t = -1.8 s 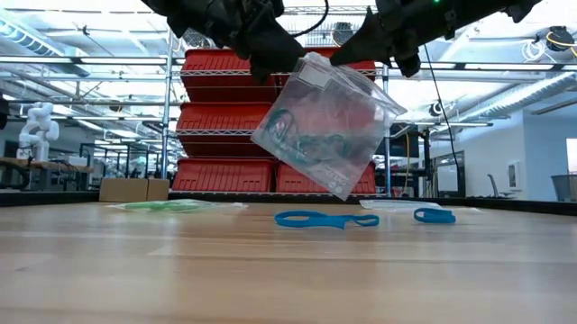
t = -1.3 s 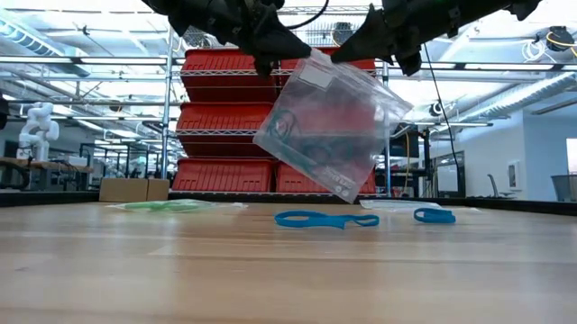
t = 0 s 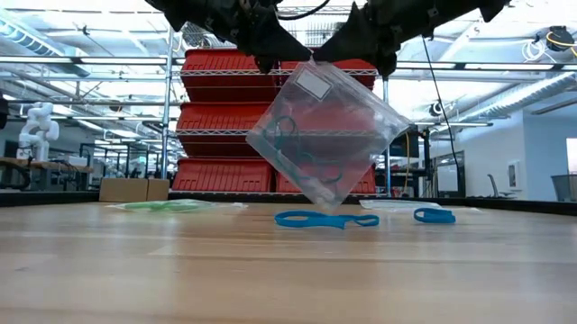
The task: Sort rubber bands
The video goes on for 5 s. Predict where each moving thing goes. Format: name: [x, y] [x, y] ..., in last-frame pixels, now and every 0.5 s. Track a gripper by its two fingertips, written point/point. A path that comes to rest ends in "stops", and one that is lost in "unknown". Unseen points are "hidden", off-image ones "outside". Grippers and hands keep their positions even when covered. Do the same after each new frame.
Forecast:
clear zip bag with teal bands: [327, 136] [311, 127] [294, 119] [292, 117] [293, 123] [285, 138] [277, 164] [285, 191] [290, 207] stops
robot's left gripper: [308, 55]/[308, 55] [306, 51]/[306, 51] [301, 39]/[301, 39] [301, 41]/[301, 41] [299, 46]/[299, 46] [291, 66]/[291, 66] [283, 128]/[283, 128] [277, 157]/[278, 157] [286, 127]/[289, 126] [272, 117]/[275, 115] [272, 117]/[274, 115]
robot's right gripper: [314, 59]/[315, 60] [317, 65]/[317, 65] [328, 86]/[329, 87] [343, 108]/[344, 108] [357, 123]/[357, 123] [360, 127]/[362, 128] [374, 127]/[377, 129] [410, 150]/[412, 148] [419, 201]/[415, 192] [411, 208]/[411, 206] [405, 181]/[404, 178]

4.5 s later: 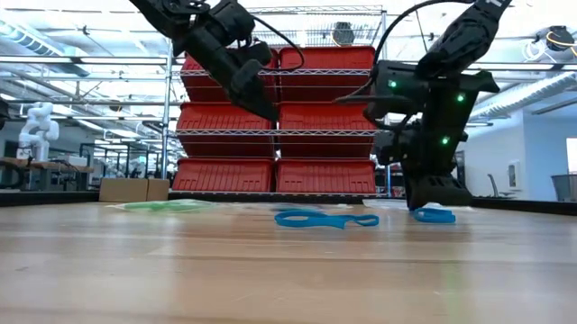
clear zip bag: [411, 205] [411, 205] [411, 205] [395, 179] [379, 154] [364, 132] [355, 126] stops
robot's left gripper: [272, 117]/[275, 115] [272, 117]/[274, 115] [270, 119]/[273, 117] [281, 110]/[281, 106] [313, 72]/[306, 66] [323, 67]/[321, 59] [327, 59]/[326, 50] [337, 69]/[337, 60] [335, 70]/[335, 64] stops
robot's right gripper: [411, 208]/[411, 206] [405, 181]/[404, 178] [407, 215]/[406, 199] [404, 189]/[404, 188] [373, 92]/[373, 92] [361, 68]/[361, 68] [357, 63]/[357, 63] [355, 61]/[355, 61] [357, 63]/[357, 63] [358, 62]/[358, 63] [352, 52]/[353, 59]

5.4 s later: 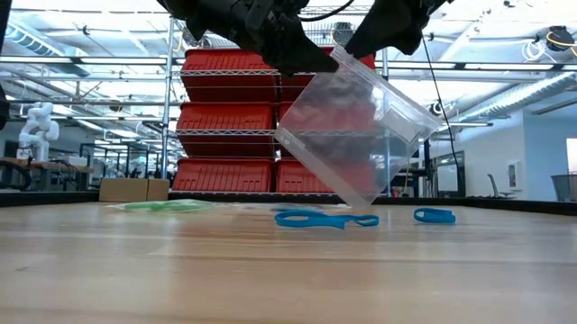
clear zip bag: [356, 128] [350, 123] [341, 110] [338, 100] [338, 99] [339, 99] [341, 101] [343, 102] [337, 100] [333, 99] [332, 99]
robot's left gripper: [335, 67]/[335, 67] [335, 67]/[335, 67] [328, 43]/[328, 43] [323, 40]/[323, 40] [322, 39]/[322, 39] [322, 40]/[322, 40] [322, 42]/[322, 42] stops
robot's right gripper: [346, 51]/[349, 58] [346, 67]/[346, 67] [365, 81]/[365, 81] [382, 85]/[382, 85] [381, 77]/[383, 81] [363, 61]/[367, 68] [366, 66]/[366, 67] [393, 80]/[393, 80] [407, 86]/[407, 86] [405, 72]/[406, 76] [361, 55]/[361, 56]

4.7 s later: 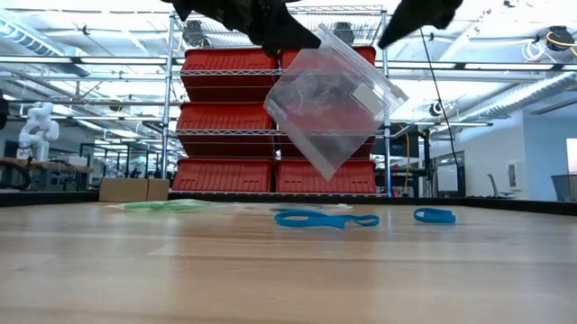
clear zip bag: [333, 101] [331, 98] [321, 97] [301, 100] [306, 105] [315, 121] [319, 129] [320, 129] [321, 127] stops
blue rubber band: [435, 215] [435, 215] [435, 215] [435, 215] [435, 215] [435, 215] [435, 215] [435, 215] [424, 172] [366, 61] [345, 64]
robot's left gripper: [317, 43]/[317, 43] [318, 43]/[318, 43] [318, 42]/[318, 42] [319, 43]/[319, 43] [320, 39]/[320, 39] [313, 59]/[313, 59] [309, 68]/[309, 68] [309, 68]/[309, 68] [311, 65]/[311, 65] stops
robot's right gripper: [378, 47]/[378, 47] [345, 63]/[345, 63] [342, 67]/[342, 67] [323, 81]/[324, 81] [323, 71]/[334, 74] [353, 36]/[355, 50] [438, 123]/[433, 129] [435, 218]/[438, 214] [416, 173]/[416, 173] [363, 63]/[363, 63] [340, 65]/[340, 65]

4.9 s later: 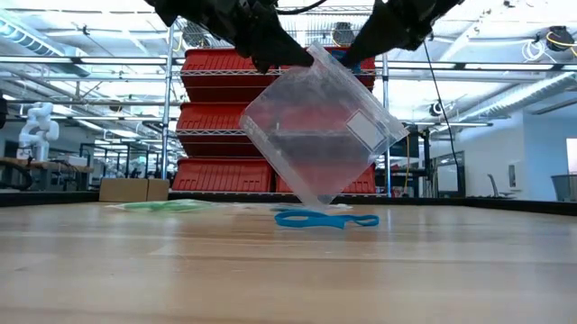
clear zip bag: [322, 125] [314, 120] [307, 114] [334, 98] [333, 91] [328, 90] [327, 90] [325, 91] [334, 81] [338, 68] [332, 64]
blue rubber band: [343, 60] [350, 80] [356, 99] [373, 61] [372, 64] [362, 69] [363, 87] [369, 99] [381, 87] [388, 63] [390, 43]
robot's left gripper: [311, 63]/[311, 63] [314, 59]/[314, 59] [316, 53]/[316, 53] [324, 34]/[324, 34] [326, 28]/[326, 28] [328, 29]/[328, 29] [326, 33]/[326, 33] [326, 32]/[326, 32] [332, 18]/[332, 18] [333, 1]/[333, 1] outside
robot's right gripper: [343, 63]/[343, 63] [334, 72]/[336, 75] [336, 71]/[341, 78] [383, 8]/[383, 19] [443, 62]/[437, 78] [379, 105]/[385, 109] [382, 78]/[382, 78] [419, 40]/[419, 40] [440, 110]/[440, 110] [393, 94]/[404, 88] [389, 60]/[390, 59]

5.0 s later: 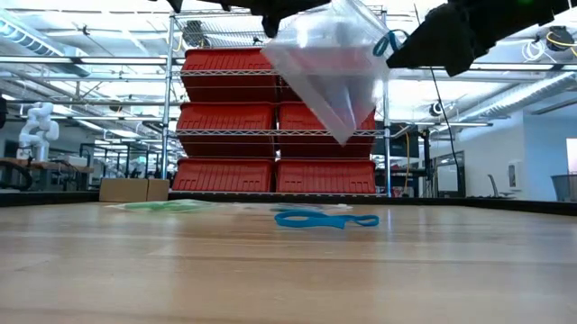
clear zip bag: [332, 64] [362, 40] [362, 81] [373, 84] [376, 84] [368, 83] [354, 88] [346, 94] [350, 94] [358, 90] [366, 86]
blue rubber band: [390, 43] hidden [442, 57] [446, 51] [443, 55] [423, 71] [398, 95] [386, 112] [397, 105] [412, 83] [428, 61]
robot's left gripper: outside [327, 5]/[327, 5] [342, 14]/[342, 14] [346, 14]/[346, 14] [346, 15]/[346, 15] [346, 17]/[346, 17] [344, 25]/[344, 25] [342, 33]/[342, 33] [341, 35]/[341, 35] [337, 47]/[337, 47] [341, 32]/[341, 32]
robot's right gripper: [389, 60]/[390, 59] outside outside/[433, 15] [458, 16]/[456, 31] [460, 37]/[458, 49] [443, 46]/[443, 58] [441, 52]/[442, 67] [391, 109]/[405, 107] [383, 105]/[391, 104] [419, 57]/[419, 57] [422, 38]/[422, 39]

